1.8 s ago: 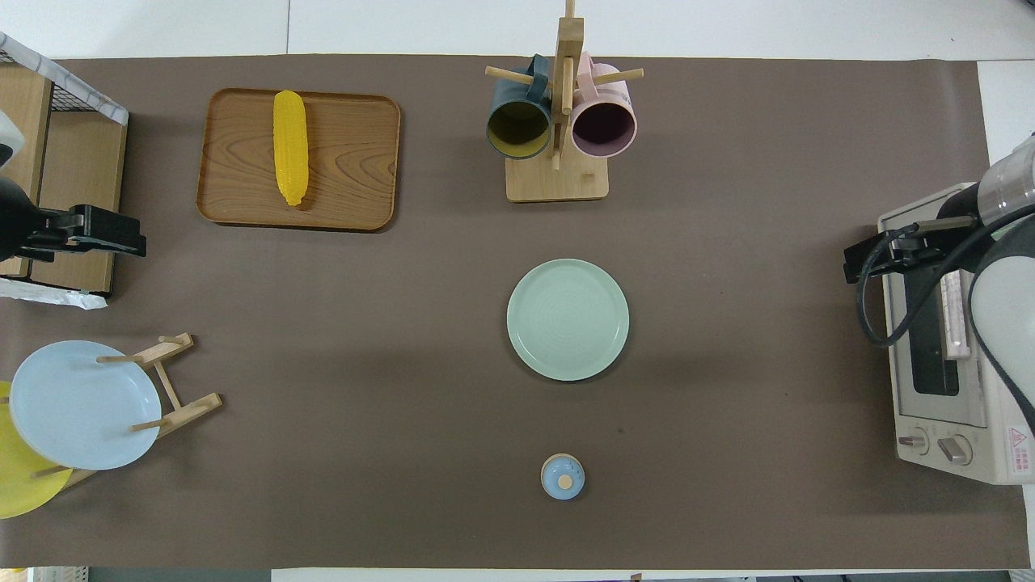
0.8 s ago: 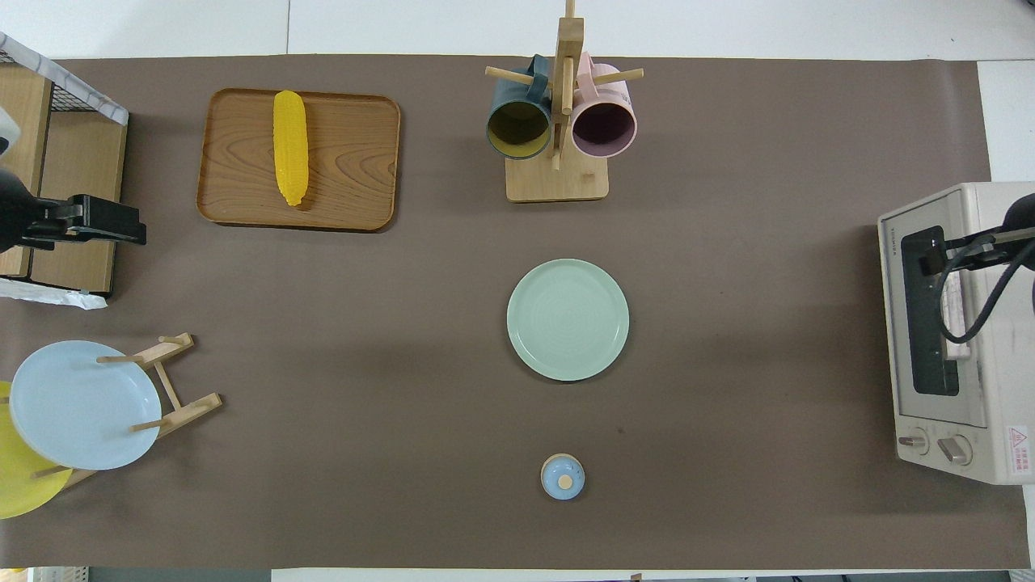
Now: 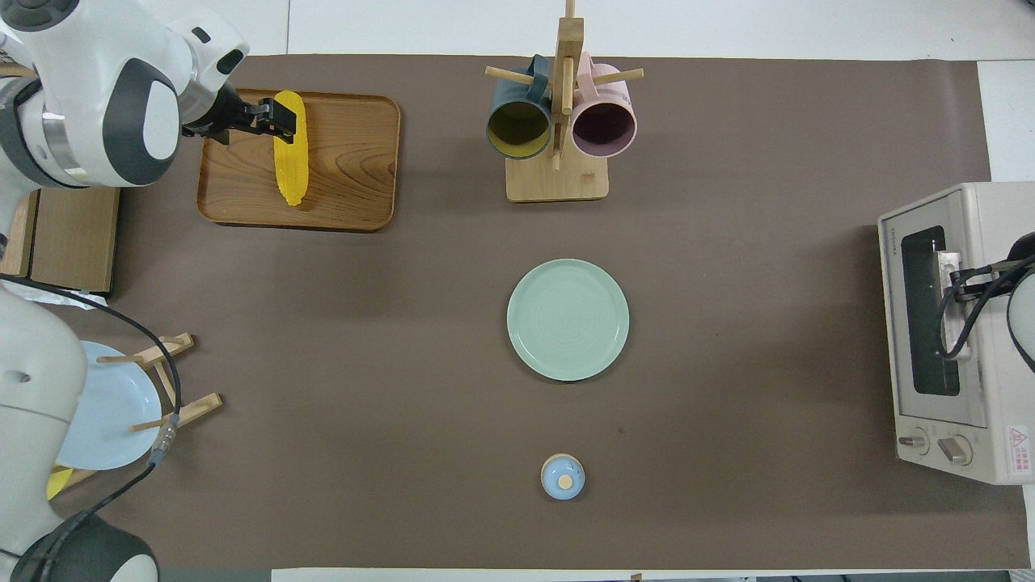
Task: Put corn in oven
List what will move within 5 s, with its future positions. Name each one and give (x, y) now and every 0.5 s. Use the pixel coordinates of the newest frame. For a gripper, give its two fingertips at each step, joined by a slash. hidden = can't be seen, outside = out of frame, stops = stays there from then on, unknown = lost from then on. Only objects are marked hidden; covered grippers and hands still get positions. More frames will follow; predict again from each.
yellow corn cob: (291, 147) (291, 147) (285, 148) (340, 195) (491, 300) (559, 336) (566, 325) (568, 320) stops
toaster oven glass door: (933, 307) (930, 307) (876, 312) (850, 315) (842, 316) stops
robot's left gripper: (285, 132)/(226, 133) (304, 123)/(250, 121) (298, 126)/(268, 125) (331, 137)/(296, 144) (530, 272)/(494, 278) (573, 301)/(541, 304) (553, 276)/(495, 285) (328, 203)/(258, 214) (167, 234)/(83, 245) (162, 251)/(76, 261) (167, 253)/(81, 263)
robot's right gripper: (958, 293)/(958, 293) (951, 293)/(951, 293) (837, 287)/(836, 287) (792, 286)/(792, 286) (769, 291)/(769, 290) (744, 269)/(743, 269) (693, 262)/(671, 259) (535, 294)/(514, 290) (507, 299)/(488, 295) (512, 305)/(490, 301) (521, 317)/(501, 313)

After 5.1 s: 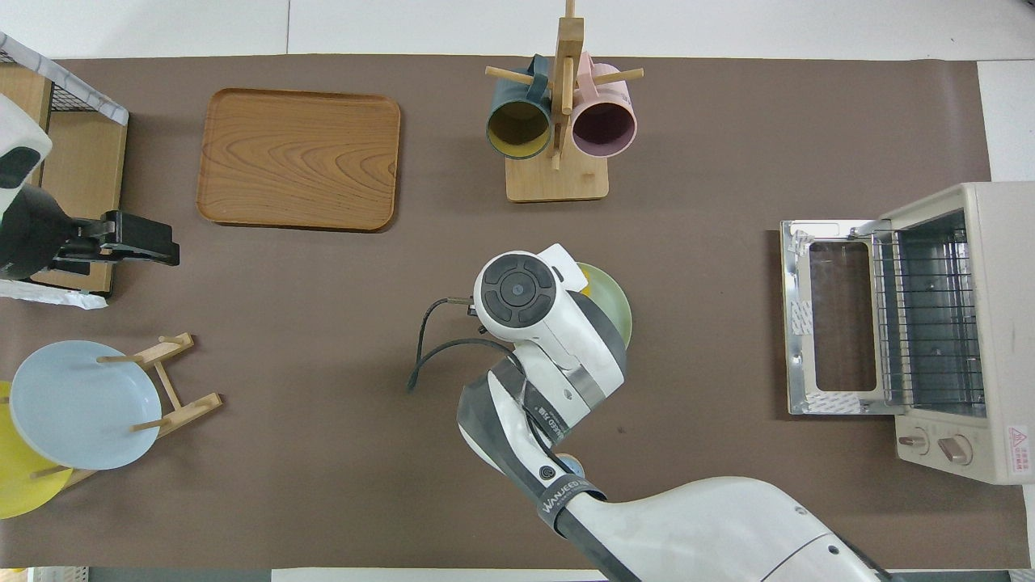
yellow corn cob: (576, 320) (649, 303) (814, 287) (899, 301) hidden hidden (933, 312) (928, 311) hidden hidden hidden
light green plate: (571, 320) (631, 298) (807, 283) (888, 298) hidden hidden (923, 307) stops
robot's right gripper: (516, 315)/(509, 314) (569, 295)/(567, 295) (719, 277)/(717, 277) (822, 300)/(820, 300) (845, 310)/(843, 311) (860, 309)/(837, 312) (792, 293)/(784, 295) (766, 311)/(765, 311) (776, 312)/(775, 312) stops

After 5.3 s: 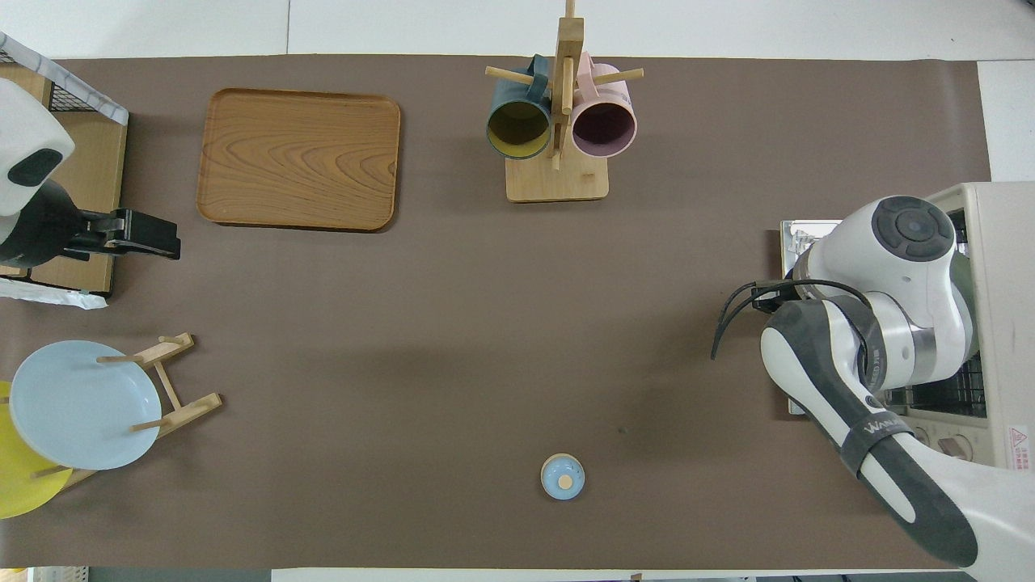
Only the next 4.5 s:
light green plate: (928, 307) (933, 308) (944, 309) hidden (977, 307) stops
toaster oven glass door: (839, 317) (841, 316) (857, 314) (905, 310) (924, 308) (933, 307) stops
robot's right gripper: (775, 310)/(774, 310) (776, 310)/(775, 310) (802, 306)/(801, 306) (945, 295)/(944, 295) (967, 282)/(967, 282) (949, 243)/(920, 249) (940, 253)/(861, 263) (955, 274)/(870, 280) (960, 277)/(875, 281) (983, 268)/(895, 272)

